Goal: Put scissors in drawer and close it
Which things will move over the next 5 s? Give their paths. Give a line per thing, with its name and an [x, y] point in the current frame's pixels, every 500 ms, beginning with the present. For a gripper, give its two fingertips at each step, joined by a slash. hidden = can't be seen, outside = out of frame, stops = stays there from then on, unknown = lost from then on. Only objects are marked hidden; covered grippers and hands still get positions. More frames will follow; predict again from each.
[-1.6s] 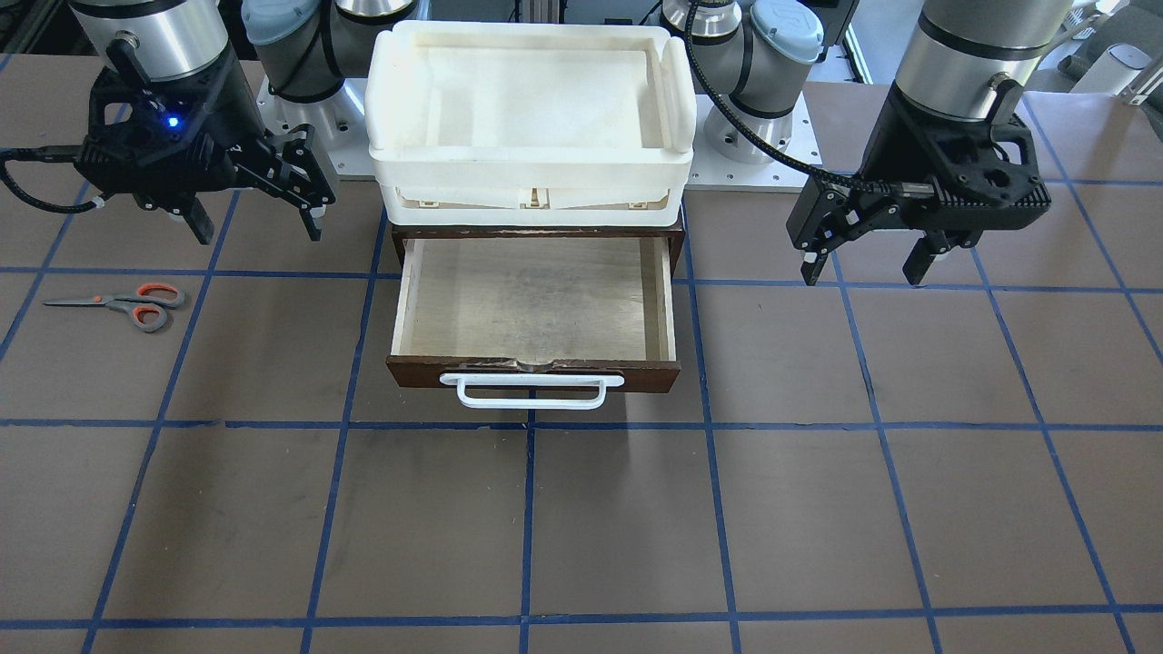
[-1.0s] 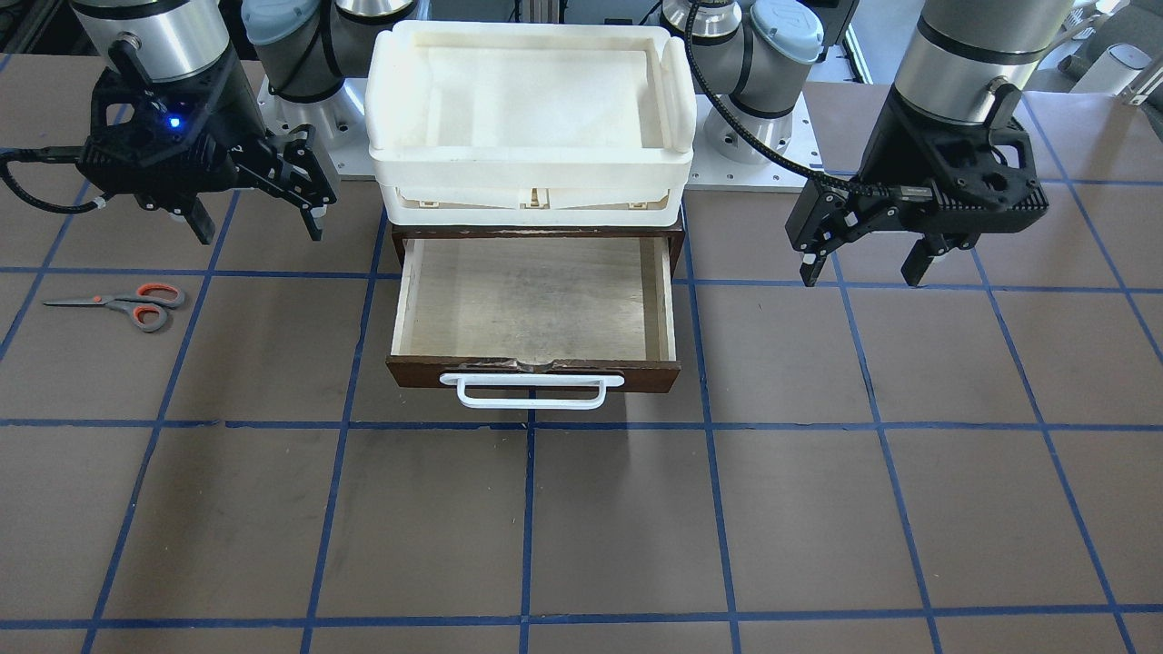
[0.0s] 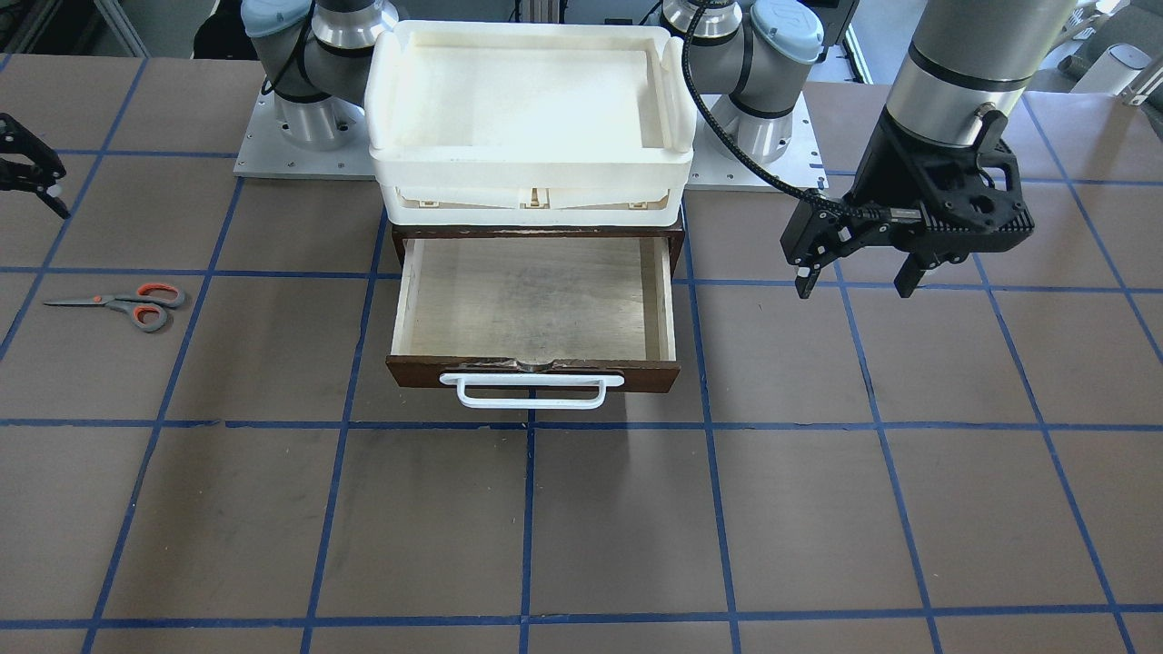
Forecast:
robot's right gripper: [62, 215]/outside [35, 212]/outside [68, 214]/[40, 277] [93, 247]/[66, 305] [111, 264]/[86, 318] [116, 266]/[94, 319] [122, 267]/[101, 321] [131, 273]/[107, 323] [131, 277]/[109, 321] stops

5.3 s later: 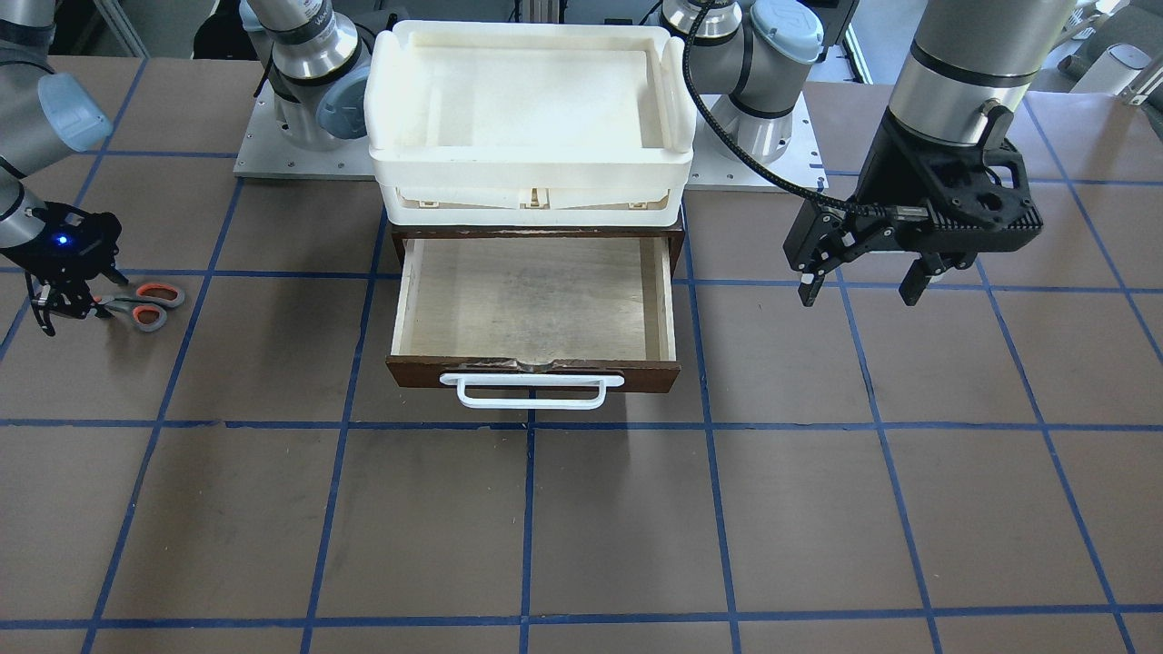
orange and grey scissors: [125, 303] [126, 302] [126, 301] [106, 297] [92, 289] [85, 277] [189, 280] [349, 292] [467, 305] [503, 319] [540, 334]
robot's right gripper: [123, 284]/[107, 315] [124, 286]/[110, 314] [122, 292]/[113, 309] [105, 292]/[96, 308] [63, 283]/[54, 301] [52, 267]/[40, 289] [147, 266]/[136, 288] [320, 270]/[314, 292] [478, 290]/[476, 311] [529, 301]/[529, 321] [534, 306]/[534, 326]

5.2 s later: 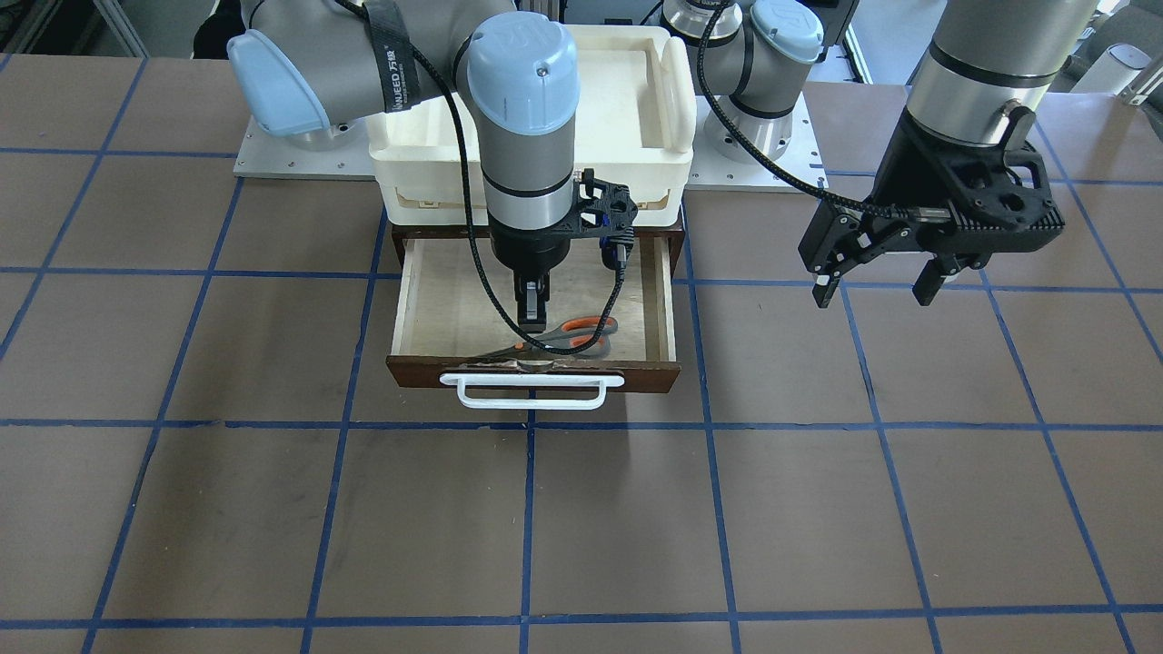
robot's left gripper: [917, 290]/[824, 296] [916, 295]/[823, 300] [930, 298]/[837, 304] [935, 334]/[844, 344] [899, 405]/[806, 412] [806, 435]/[716, 437] [734, 452]/[646, 447] [681, 476]/[602, 465] [650, 472]/[576, 459] [647, 462]/[574, 449] [646, 441]/[575, 428]
robot's right gripper: [535, 305]/[534, 328] [530, 277]/[527, 338] [464, 259]/[440, 323] [356, 223]/[287, 280] [306, 194]/[207, 235] [247, 169]/[137, 197] [253, 147]/[146, 157] [305, 143]/[207, 143] [326, 166]/[231, 164] [317, 228]/[218, 227] [297, 266]/[192, 265]

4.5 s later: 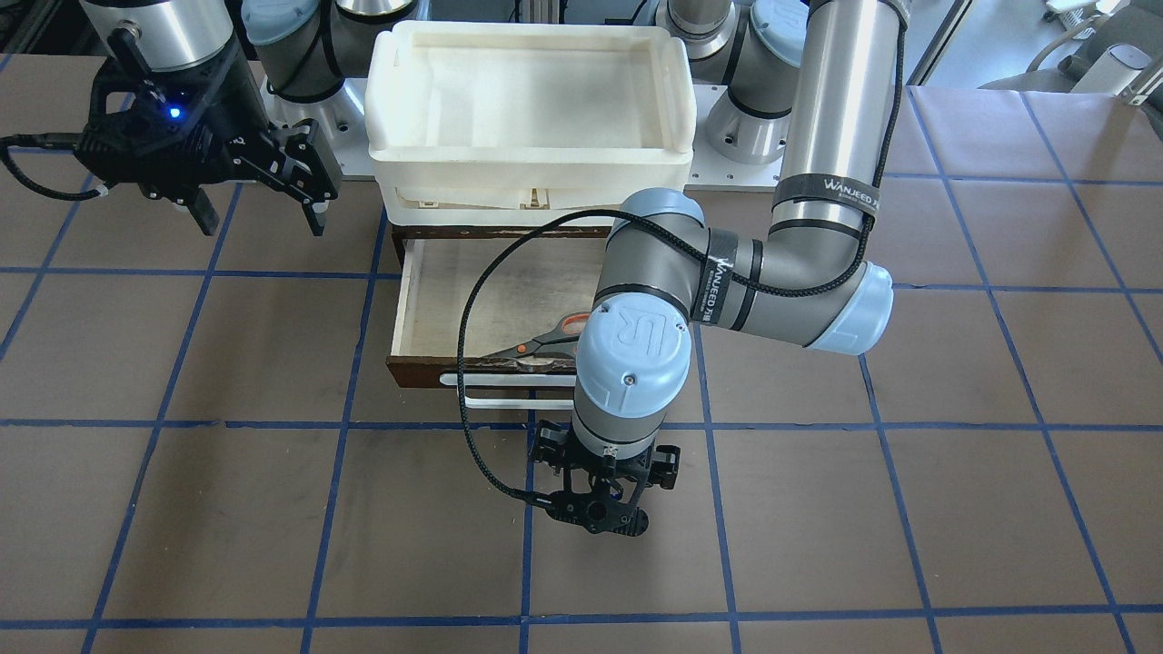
orange and grey scissors: [556, 342] [556, 342] [556, 342] [557, 338] [561, 325] [565, 302] [563, 289] stops
wooden drawer with white handle: [534, 316] [534, 316] [534, 316] [535, 313] [537, 300] [541, 283] [540, 273] stops
robot's left gripper: [647, 461]/[575, 448] [646, 441]/[575, 428] [647, 425]/[575, 412] [648, 413]/[577, 400] [649, 392]/[577, 378] [654, 363]/[583, 350] [656, 338]/[584, 325] [657, 322]/[583, 309] [663, 326]/[590, 313] [660, 315]/[589, 301] [658, 313]/[587, 299]
robot's right gripper: [316, 230]/[217, 229] [297, 266]/[192, 266] [305, 266]/[202, 266] [314, 253]/[215, 252] stops

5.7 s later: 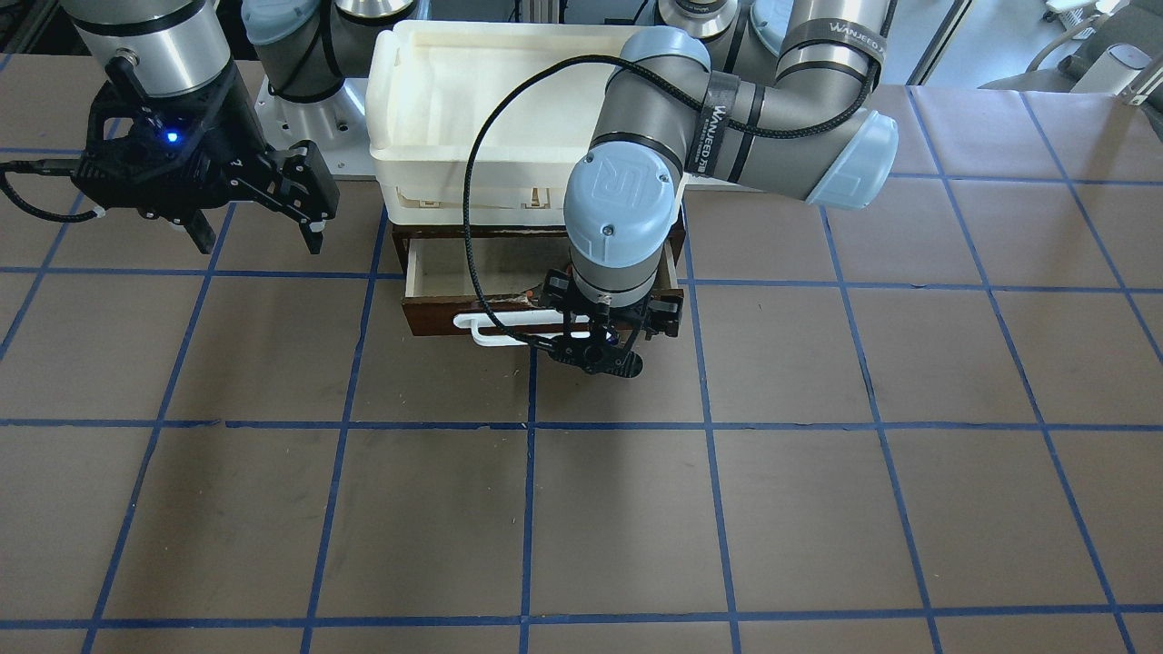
wooden drawer with white handle: [540, 271] [540, 263] [540, 255] [539, 247] [538, 241] [538, 235] stops
robot's left gripper: [655, 312]/[585, 299] [657, 298]/[588, 285] [654, 292]/[585, 279] [658, 275]/[589, 262] [658, 262]/[589, 250] [656, 252]/[587, 240] [659, 245]/[590, 233] [666, 240]/[597, 228] [693, 259]/[615, 248] [802, 243]/[707, 242] [838, 230]/[737, 234]

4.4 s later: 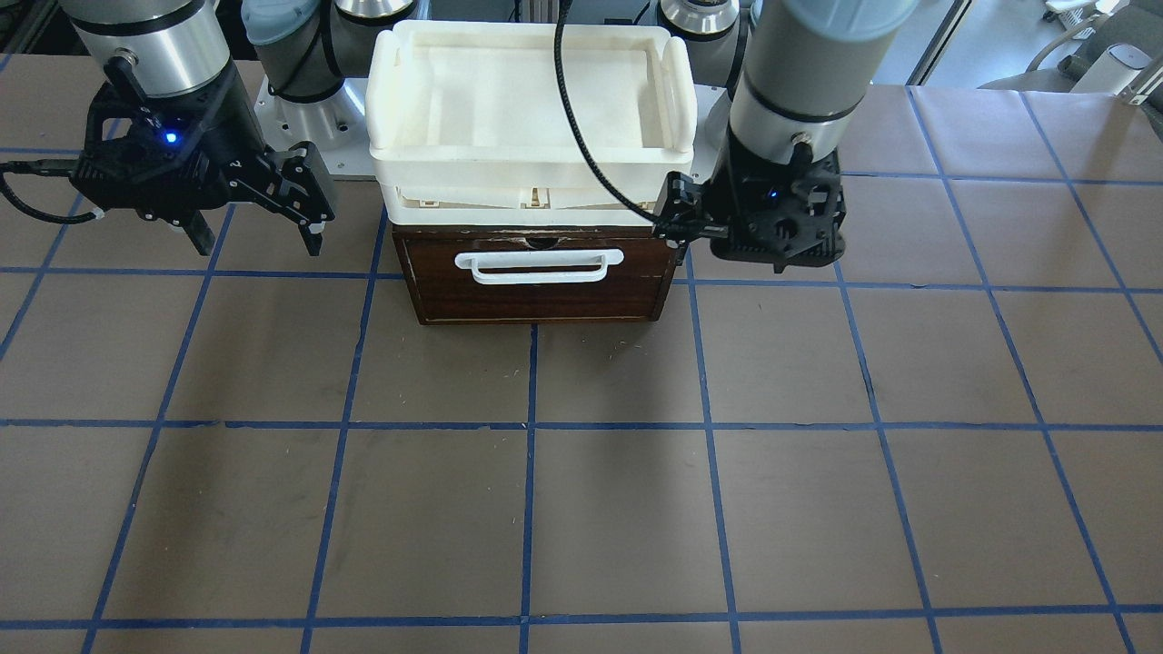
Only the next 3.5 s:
robot's left gripper: [776, 254]/[685, 251] [834, 225]/[734, 228] [841, 239]/[741, 243] [829, 241]/[732, 243] [832, 240]/[736, 242] [861, 236]/[764, 241] [863, 243]/[766, 249] [864, 245]/[766, 251]

